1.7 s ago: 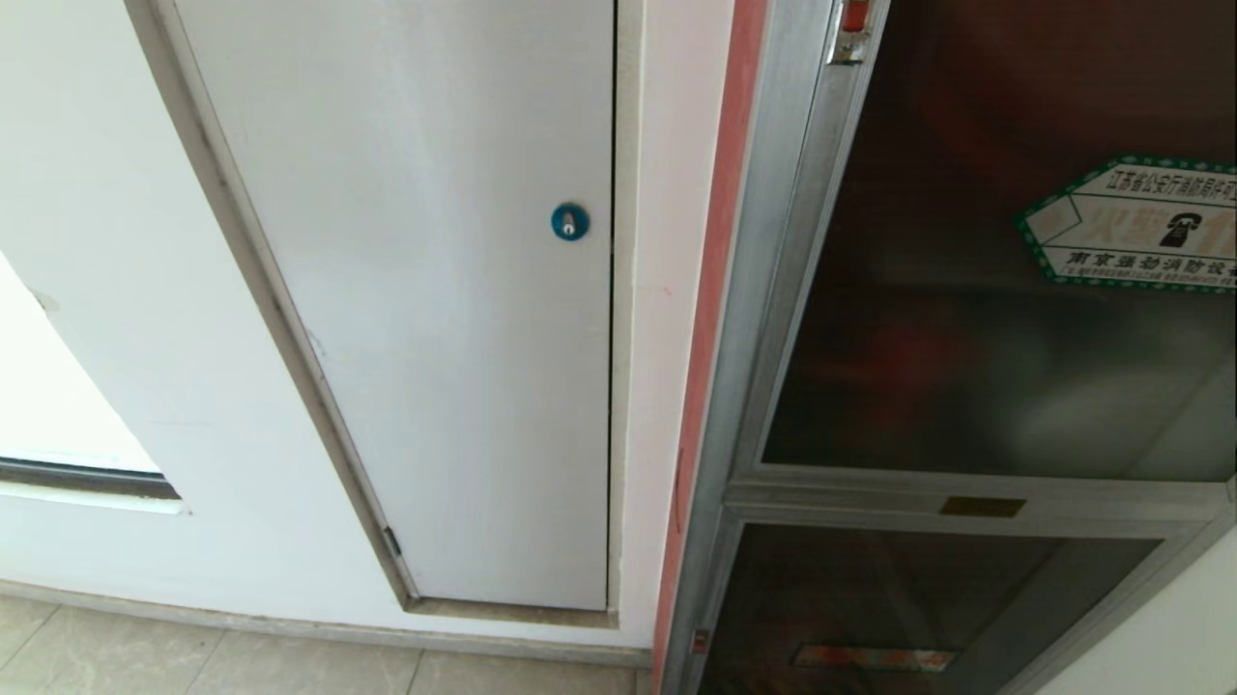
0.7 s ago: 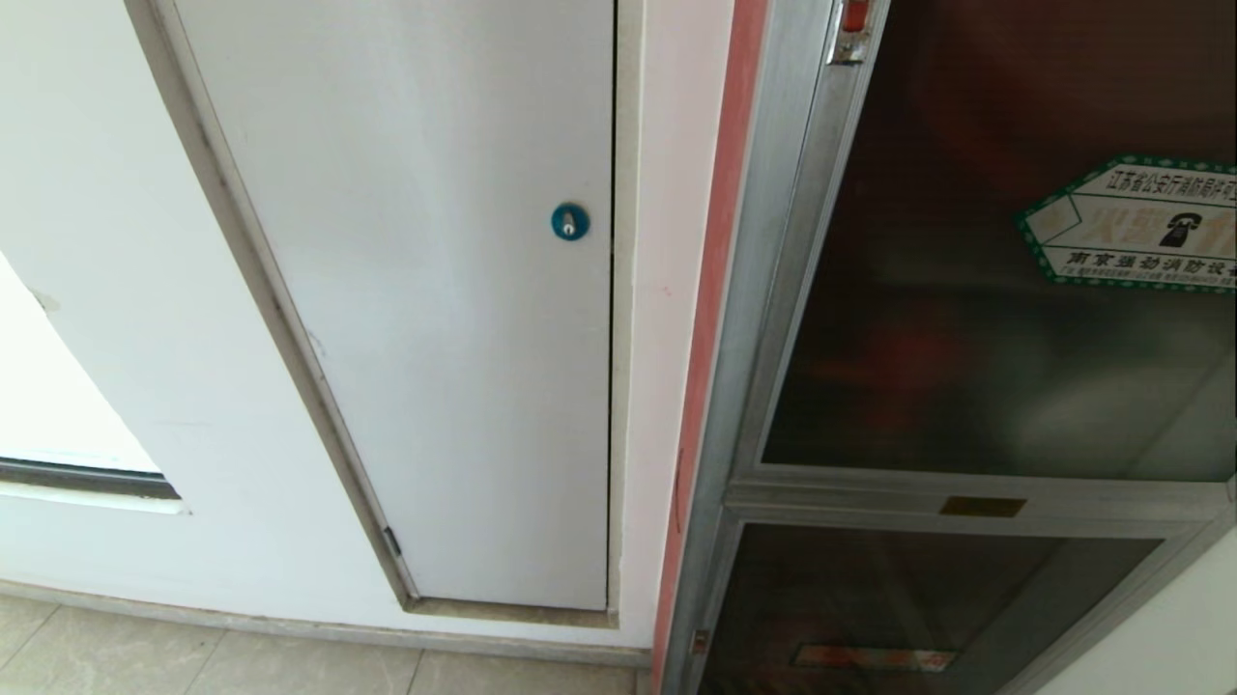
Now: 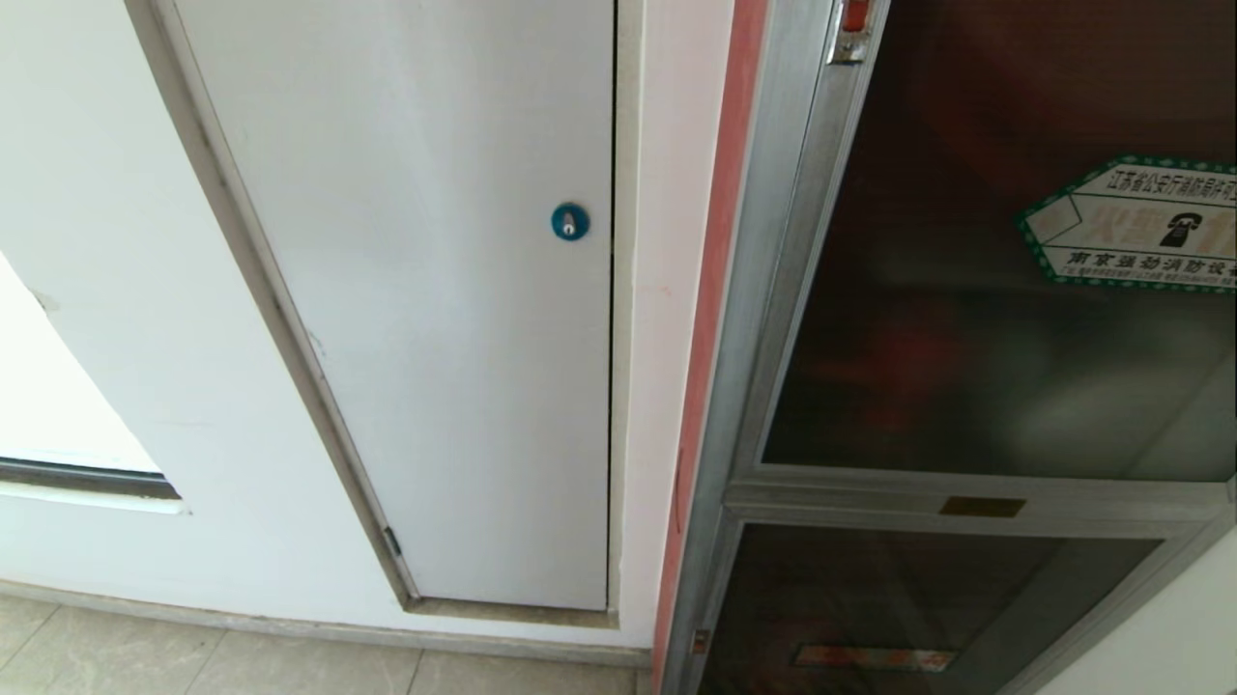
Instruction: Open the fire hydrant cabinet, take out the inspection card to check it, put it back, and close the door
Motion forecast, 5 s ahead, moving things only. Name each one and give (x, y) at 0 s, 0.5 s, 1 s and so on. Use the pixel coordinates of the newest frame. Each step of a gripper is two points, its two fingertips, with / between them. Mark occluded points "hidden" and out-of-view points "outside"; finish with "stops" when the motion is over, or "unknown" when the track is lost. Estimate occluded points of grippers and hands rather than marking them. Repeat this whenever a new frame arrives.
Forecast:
black robot gripper: outside outside outside outside (1160, 50)/(1164, 33) (1009, 24)/(1013, 9) (907, 17)/(911, 4) (870, 9)/(874, 0) (854, 9)/(857, 1) (845, 18)/(847, 5) (840, 24)/(842, 11)

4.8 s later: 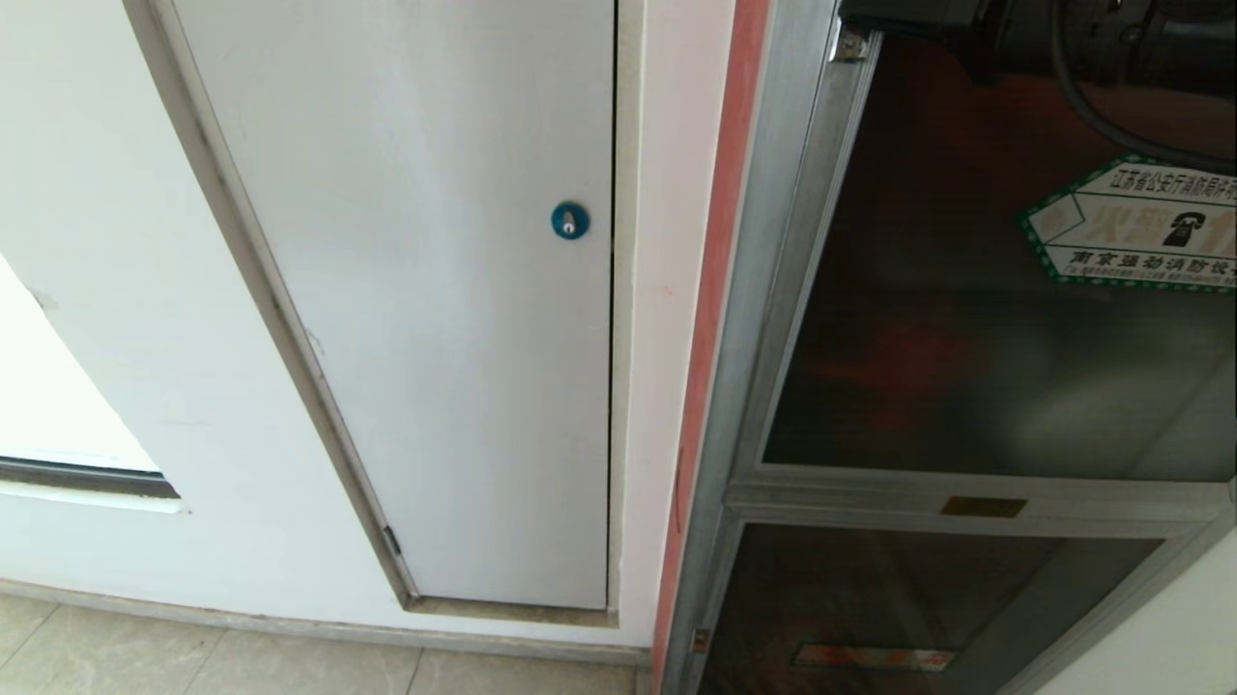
black robot gripper: (841, 23)/(843, 10) (839, 26)/(841, 13) (838, 29)/(840, 16) (840, 31)/(842, 17) (859, 31)/(862, 17) (879, 30)/(883, 16) (892, 29)/(896, 14) (873, 32)/(883, 18) (842, 37)/(860, 28) (852, 39)/(871, 36) (849, 35)/(870, 35)

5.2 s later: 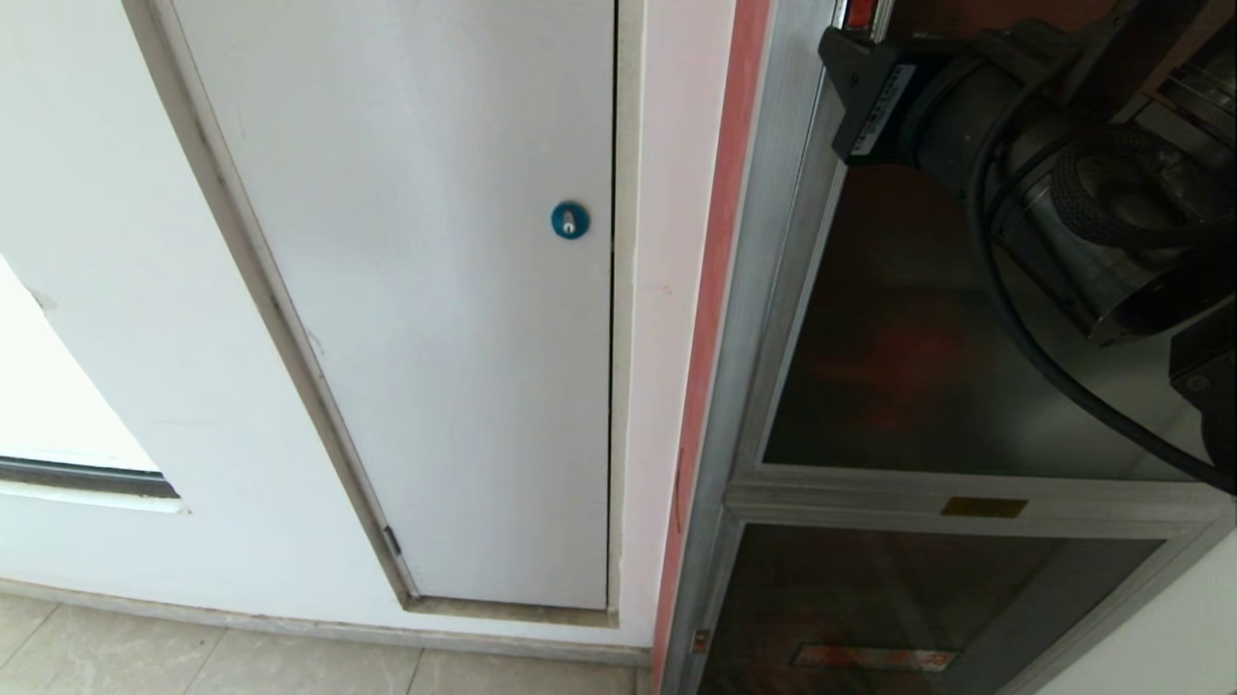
black robot gripper: (825, 35)/(848, 35) (804, 38)/(830, 38) (798, 16)/(827, 16) (795, 0)/(829, 0) (798, 0)/(839, 0) (803, 0)/(849, 0) (819, 0)/(860, 0) (839, 0)/(863, 0) (850, 0)/(869, 0) (861, 0)/(882, 0) (868, 0)/(893, 0)

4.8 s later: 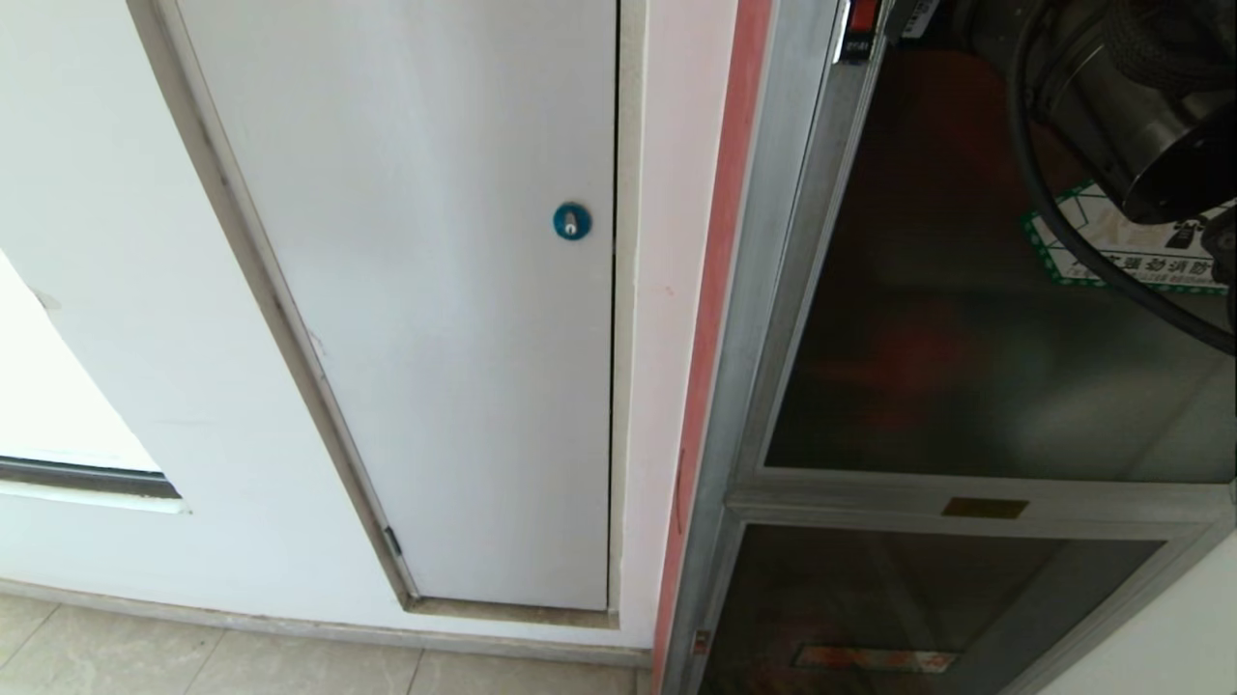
black robot gripper: (872, 0)/(895, 0) (862, 0)/(890, 0) (852, 0)/(886, 0) (840, 0)/(880, 0) (804, 0)/(860, 0) (816, 0)/(866, 0) (825, 0)/(867, 0) (834, 0)/(867, 0) (843, 0)/(866, 0) (854, 0)/(874, 0) (881, 0)/(901, 0)

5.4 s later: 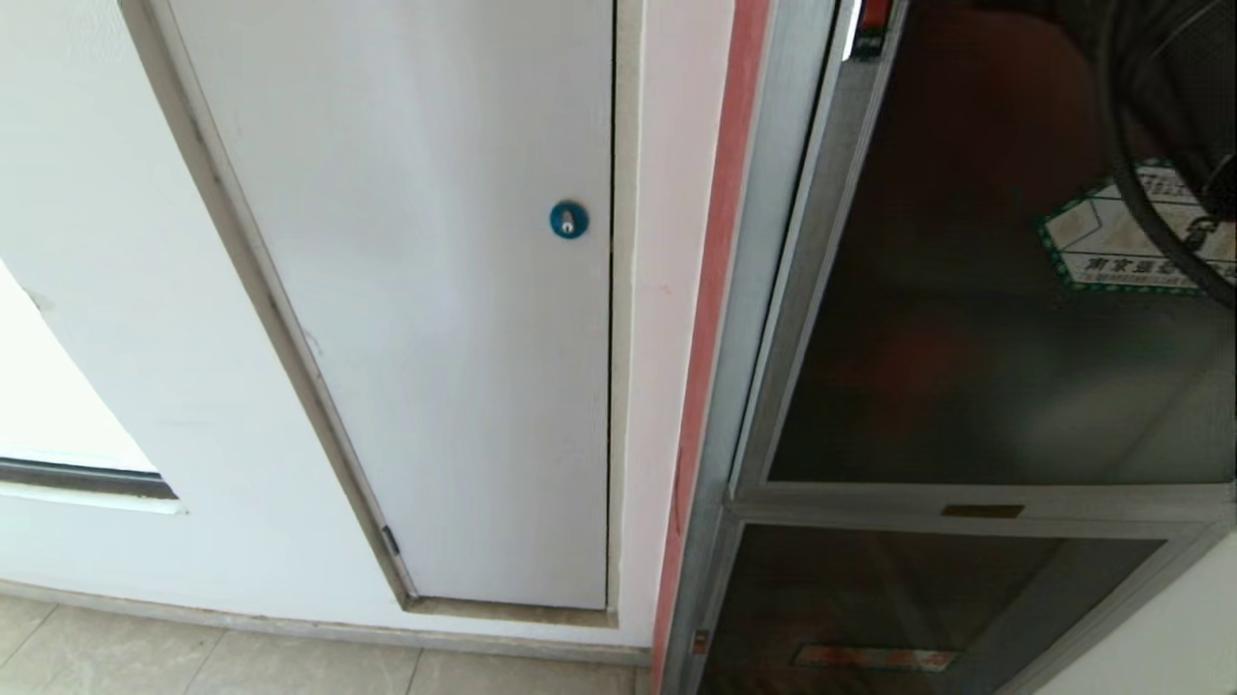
black robot gripper: (937, 0)/(959, 0) (936, 0)/(959, 0) (922, 0)/(951, 0) (906, 0)/(941, 0) (886, 0)/(924, 0) (866, 0)/(907, 0) (846, 0)/(891, 0) (836, 0)/(885, 0) (836, 0)/(883, 0) (843, 0)/(879, 0) (856, 0)/(879, 0)

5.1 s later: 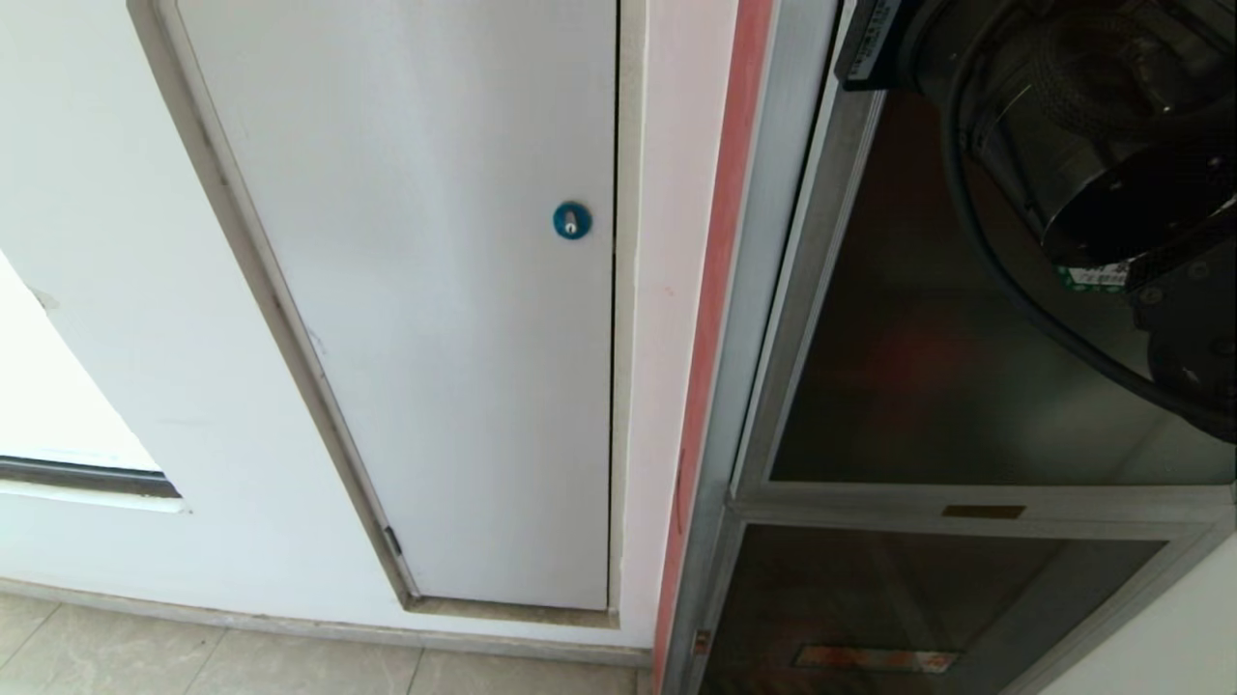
black robot gripper: (858, 0)/(879, 0) (878, 0)/(897, 0) (883, 0)/(904, 0) (889, 0)/(923, 0) (882, 0)/(929, 0) (873, 18)/(925, 18) (916, 54)/(978, 51) (1007, 94)/(1087, 87) (1107, 110)/(1171, 120) outside outside

